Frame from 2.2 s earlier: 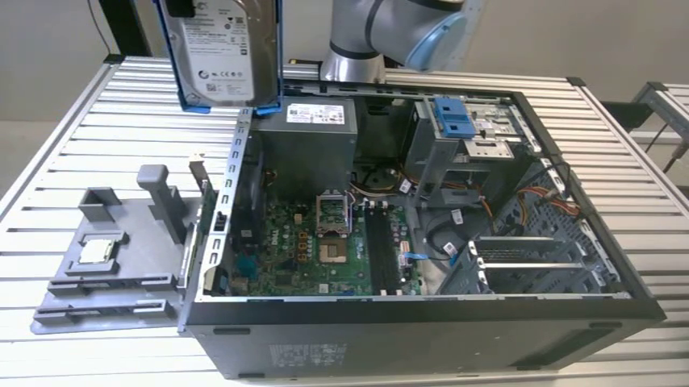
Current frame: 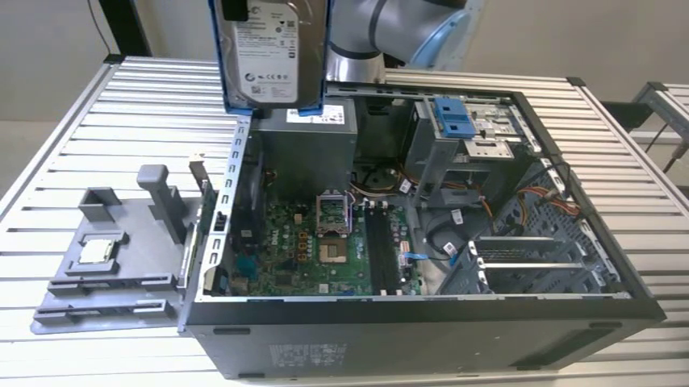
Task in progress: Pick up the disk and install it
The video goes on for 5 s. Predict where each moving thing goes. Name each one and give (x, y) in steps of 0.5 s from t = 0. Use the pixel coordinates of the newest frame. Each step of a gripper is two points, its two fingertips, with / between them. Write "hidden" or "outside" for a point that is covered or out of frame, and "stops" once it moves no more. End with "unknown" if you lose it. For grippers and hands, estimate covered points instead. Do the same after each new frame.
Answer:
hard drive in blue caddy: (273, 41) (283, 46) (291, 52) (297, 57) (299, 59) (299, 60) (299, 60) (306, 65) (315, 70) (324, 75) (333, 81)
gripper: (239, 16)/(239, 16) (249, 21)/(249, 21) (258, 26)/(258, 26) (264, 31)/(264, 31) (265, 31)/(265, 31) (265, 31)/(265, 31) (265, 31)/(265, 31) (268, 35)/(268, 35) (275, 41)/(275, 41) (287, 48)/(287, 48) (299, 56)/(299, 56)

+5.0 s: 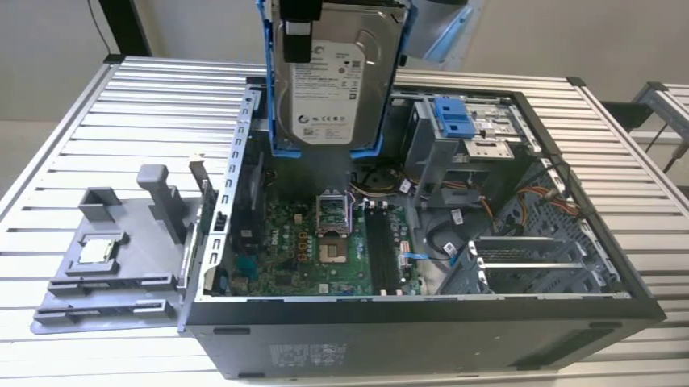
hard drive in blue caddy: (333, 81) (351, 88) (368, 95) (384, 101) (402, 108) (420, 114) (437, 119) (448, 123) stops
gripper: (299, 56)/(299, 56) (314, 63)/(314, 63) (332, 71)/(332, 71) (351, 78)/(351, 78) (369, 85)/(369, 85) (387, 91)/(387, 91) (405, 96)/(405, 96) (414, 99)/(414, 99) stops

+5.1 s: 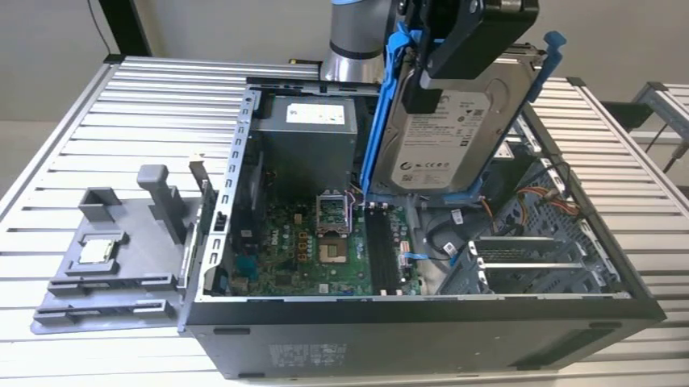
hard drive in blue caddy: (450, 125) (453, 127) (455, 130) (462, 135) (472, 141) (482, 146) (498, 152) (518, 157) (529, 161) (534, 164) (536, 166)
gripper: (415, 100)/(415, 100) (420, 106)/(420, 106) (420, 107)/(420, 107) (426, 111)/(426, 111) (436, 118)/(436, 118) (446, 122)/(446, 122) (467, 128)/(467, 128) (487, 134)/(487, 134) (498, 137)/(498, 137) stops

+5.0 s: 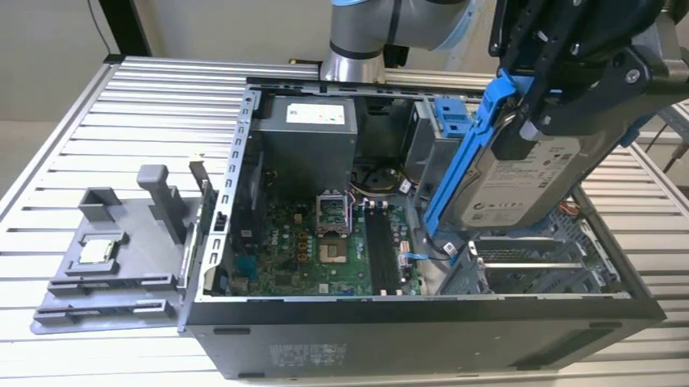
hard drive in blue caddy: (536, 166) (545, 171) (555, 179) (563, 183) (570, 184) (577, 186) (580, 187) stops
gripper: (502, 141)/(502, 141) (509, 147)/(509, 147) (523, 156)/(523, 156) (537, 161)/(537, 161) (547, 162)/(547, 162) (547, 162)/(547, 162) (549, 163)/(549, 163) (553, 164)/(553, 164) stops

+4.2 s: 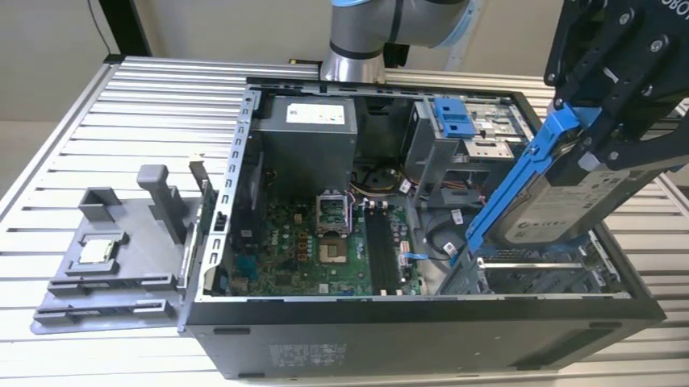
hard drive in blue caddy: (585, 188) (584, 189) (584, 190) (584, 191) (587, 192) (590, 193) (592, 195) (590, 198) (588, 200) stops
gripper: (555, 165)/(555, 165) (554, 166)/(554, 166) (553, 167)/(553, 167) (553, 168)/(553, 168) (556, 169)/(556, 169) (563, 169)/(563, 169) (565, 172)/(565, 172) (566, 175)/(566, 175) (563, 179)/(563, 179) stops

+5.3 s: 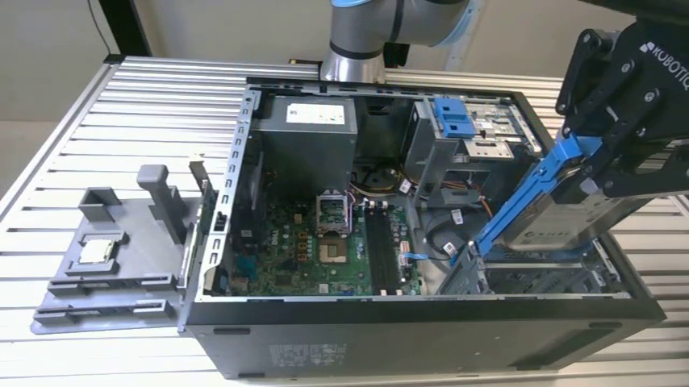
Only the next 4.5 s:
hard drive in blue caddy: (586, 204) (584, 207) (581, 210) (577, 214) (573, 217) (568, 221) (564, 224) (560, 228) stops
gripper: (562, 184)/(562, 184) (561, 187)/(561, 187) (559, 191)/(559, 191) (556, 195)/(556, 195) (553, 200)/(553, 200) (549, 205)/(549, 205) (545, 210)/(545, 210) (541, 215)/(541, 215) stops

